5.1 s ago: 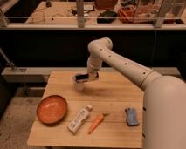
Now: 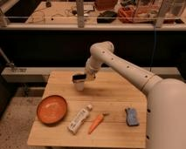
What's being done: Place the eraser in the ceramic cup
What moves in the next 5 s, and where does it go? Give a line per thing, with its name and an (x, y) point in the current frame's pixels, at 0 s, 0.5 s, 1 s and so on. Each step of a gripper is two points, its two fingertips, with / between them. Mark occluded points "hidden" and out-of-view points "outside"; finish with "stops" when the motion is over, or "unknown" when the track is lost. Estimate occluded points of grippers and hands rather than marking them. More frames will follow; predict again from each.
robot's right gripper: (85, 76)/(85, 75) (85, 77)/(84, 75) (85, 77)/(84, 75) (84, 78)/(84, 75) (84, 78)/(83, 75) (84, 78)/(83, 74) (84, 78)/(83, 74) (84, 79)/(83, 74) (84, 79)/(83, 75) (84, 80)/(82, 73) (85, 81)/(82, 73)

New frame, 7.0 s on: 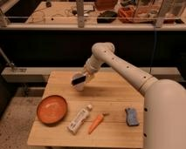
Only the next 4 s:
black and white eraser: (81, 79) (82, 96) stops

